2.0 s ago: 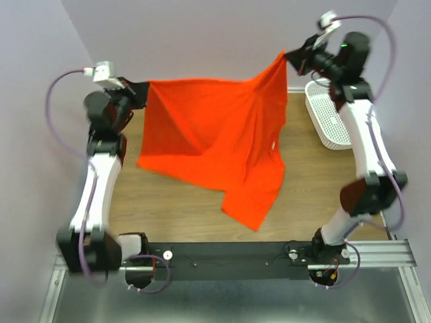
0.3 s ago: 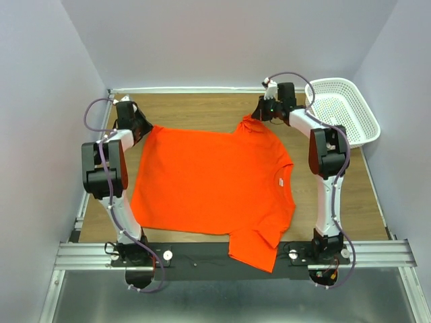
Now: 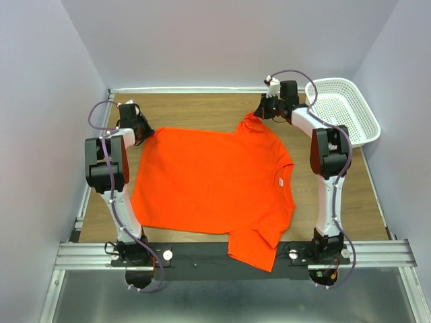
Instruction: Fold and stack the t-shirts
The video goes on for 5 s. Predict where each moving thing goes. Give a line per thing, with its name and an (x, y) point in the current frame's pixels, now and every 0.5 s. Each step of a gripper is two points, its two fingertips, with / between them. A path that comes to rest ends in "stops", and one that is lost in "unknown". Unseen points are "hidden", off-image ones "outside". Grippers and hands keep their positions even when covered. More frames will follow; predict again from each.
robot's left gripper: (153, 132)/(153, 132) (152, 128)/(152, 128) (148, 116)/(148, 116) (147, 119)/(147, 119) (146, 120)/(146, 120) (145, 125)/(145, 125) (143, 126)/(143, 126) (141, 128)/(141, 128) (141, 130)/(141, 130) (141, 132)/(141, 132) (142, 137)/(142, 137)
robot's right gripper: (254, 114)/(254, 114) (258, 107)/(258, 107) (258, 120)/(258, 120) (264, 125)/(264, 125) (266, 133)/(266, 133) (269, 134)/(269, 134) (270, 134)/(270, 134) (273, 134)/(273, 134) stops

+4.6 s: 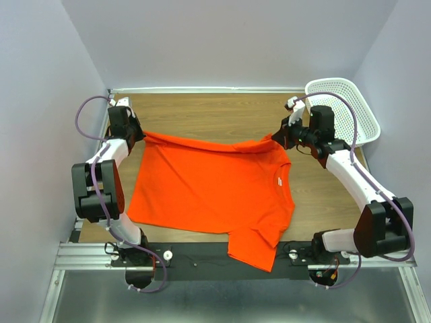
robot's left gripper: (141, 132)/(141, 132) (142, 138)/(142, 138) (137, 146)/(143, 144) (114, 136)/(131, 130) (116, 137)/(134, 131) (124, 135)/(141, 130) (127, 133)/(144, 130) stops
robot's right gripper: (272, 136)/(272, 136) (272, 136)/(272, 136) (272, 137)/(272, 137) (271, 139)/(271, 139) (272, 152)/(272, 152) (271, 164)/(271, 164) (267, 171)/(267, 171) (262, 176)/(262, 176) (259, 197)/(261, 183) (245, 176)/(253, 167) (245, 173)/(249, 170)

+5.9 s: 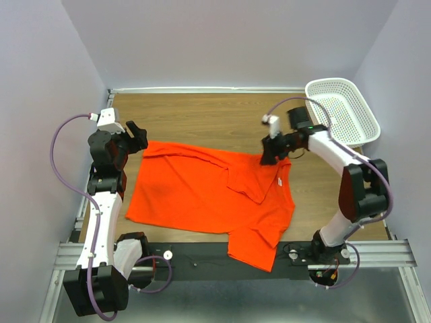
robot's left gripper: (128, 133)/(145, 130) (131, 133)/(147, 130) (137, 146)/(152, 141) (134, 159)/(146, 150) (139, 161)/(146, 153) (143, 160)/(146, 156) (143, 156)/(147, 153) stops
robot's right gripper: (259, 164)/(265, 158) (287, 158)/(295, 155) (285, 158)/(292, 157) (282, 157)/(286, 156) stops

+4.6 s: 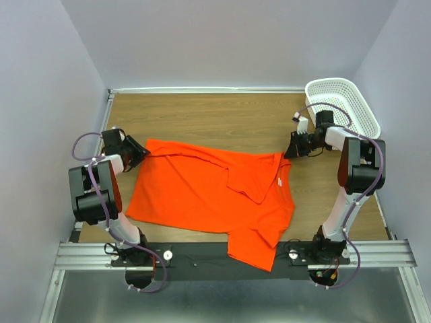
robot's left gripper: (144, 156)/(148, 151) (146, 153)/(146, 153) (146, 153)/(146, 153) (142, 151)/(142, 151) (141, 151)/(141, 151) (141, 151)/(141, 151) (135, 142)/(142, 136) (128, 136)/(140, 131) (137, 146)/(146, 141) stops
robot's right gripper: (284, 157)/(285, 157) (285, 157)/(285, 157) (286, 157)/(286, 157) (288, 157)/(288, 157) (289, 157)/(289, 157) (291, 155)/(291, 155) (291, 148)/(300, 142) (282, 161)/(284, 159) (282, 158)/(287, 158) (284, 157)/(285, 157) (291, 158)/(291, 158)

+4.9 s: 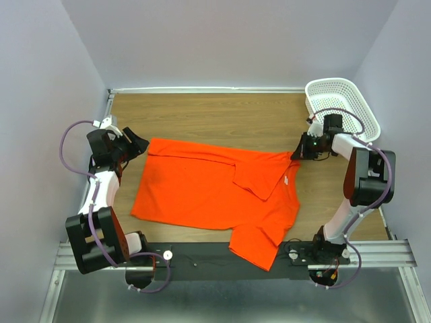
robot's left gripper: (138, 146)/(148, 141) (142, 142)/(150, 137) (144, 138)/(151, 135) (152, 142)/(154, 141) (151, 140)/(151, 140) (151, 141)/(151, 141) (147, 141)/(147, 141) (136, 132)/(144, 128) (140, 145)/(148, 141) (125, 130)/(143, 124) (140, 153)/(153, 146)
robot's right gripper: (291, 158)/(291, 158) (290, 158)/(290, 158) (289, 160)/(289, 160) (289, 159)/(289, 159) (292, 159)/(292, 159) (295, 158)/(295, 158) (296, 161)/(296, 161) (296, 153)/(300, 153) (289, 166)/(292, 167) (267, 206)/(264, 185) (271, 161)/(279, 151)

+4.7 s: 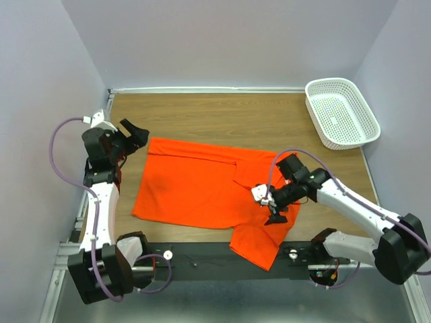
orange t-shirt: (219, 192) (219, 192) (219, 192) (219, 192) (222, 188) (228, 179) (234, 169) stops
robot's left gripper: (131, 139)/(147, 131) (138, 134)/(150, 128) (145, 144)/(156, 140) (148, 144)/(158, 141) (148, 141)/(156, 139) (154, 135)/(154, 135) (147, 120)/(151, 118) (125, 116)/(141, 108) (149, 174)/(158, 164) (165, 200)/(173, 194) (160, 204)/(168, 195)
robot's right gripper: (264, 223)/(256, 203) (287, 145)/(298, 140) (290, 156)/(301, 156) (293, 156)/(295, 156) (293, 154)/(293, 154) (294, 138)/(294, 138) (289, 118)/(291, 119) (269, 126)/(283, 117) (265, 216)/(259, 194) (266, 214)/(261, 194) (265, 210)/(262, 190)

